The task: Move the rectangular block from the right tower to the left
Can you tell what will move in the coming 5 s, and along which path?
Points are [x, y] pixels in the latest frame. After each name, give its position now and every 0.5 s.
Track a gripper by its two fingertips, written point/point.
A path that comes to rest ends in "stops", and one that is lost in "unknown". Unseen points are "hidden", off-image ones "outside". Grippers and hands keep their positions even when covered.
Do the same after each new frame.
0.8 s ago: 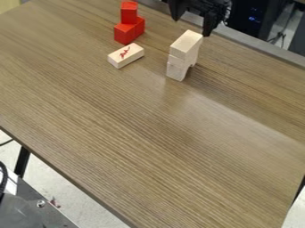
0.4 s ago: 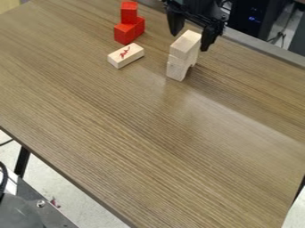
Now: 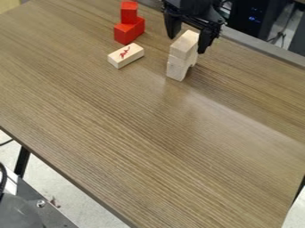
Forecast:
plain rectangular wooden block: [186, 44] [186, 44] [186, 43] [177, 33] [151, 32] [126, 35] [115, 38] [123, 39] [127, 39] [126, 42] [125, 44]
black robot gripper: [171, 39]/[201, 53] [172, 42]/[197, 55] [172, 45]/[194, 57] [163, 35]/[184, 48] [137, 34]/[156, 46] [112, 37]/[129, 49] [102, 40]/[118, 52] [109, 41]/[124, 53] [113, 41]/[128, 54] [112, 44]/[127, 57] [112, 45]/[127, 59]

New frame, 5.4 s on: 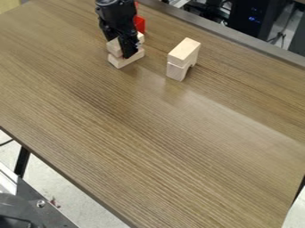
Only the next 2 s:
plain rectangular wooden block: [125, 44] [131, 50] [132, 50] [133, 49] [134, 48]
black robot gripper: [112, 45]/[127, 59] [110, 51]/[129, 68] [110, 52]/[129, 70] [115, 49]/[134, 66] [120, 46]/[138, 62]

